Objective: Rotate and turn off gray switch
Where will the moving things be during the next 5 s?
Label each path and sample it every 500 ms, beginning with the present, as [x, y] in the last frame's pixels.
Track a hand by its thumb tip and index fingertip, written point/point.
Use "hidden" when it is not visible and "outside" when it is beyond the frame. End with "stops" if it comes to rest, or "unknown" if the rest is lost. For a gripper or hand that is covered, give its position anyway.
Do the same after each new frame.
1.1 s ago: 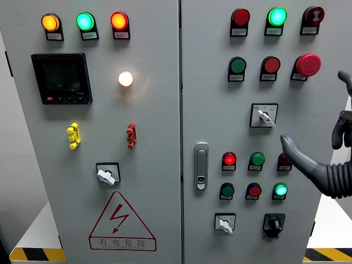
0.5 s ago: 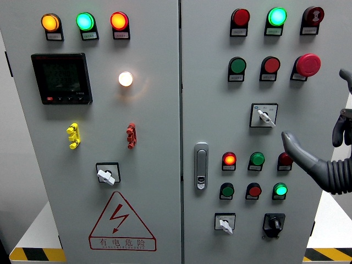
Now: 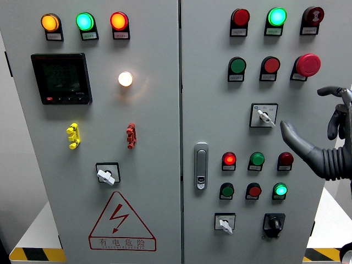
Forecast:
gray robot hand: [283, 123]/[320, 92] [273, 124]/[303, 111] [263, 125]/[290, 117] [256, 126]/[282, 119] [252, 127]/[278, 121] [249, 127]/[275, 122] [248, 127]/[274, 122] [247, 127]/[273, 122] [252, 122]/[273, 122] [257, 118]/[273, 122] [260, 116]/[272, 122]

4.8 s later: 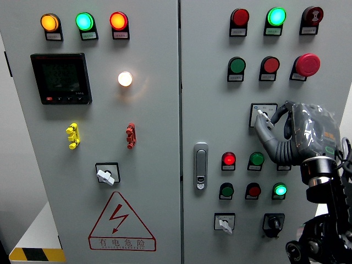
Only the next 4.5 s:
gray robot hand: [259, 117]/[272, 122] [260, 116]/[272, 122] [261, 115]/[272, 122] [264, 114]/[272, 125] [269, 111]/[273, 121] [279, 110]/[280, 114] [292, 114]/[291, 111] [302, 129]/[322, 98] [294, 151]/[340, 95] [290, 157]/[348, 90]

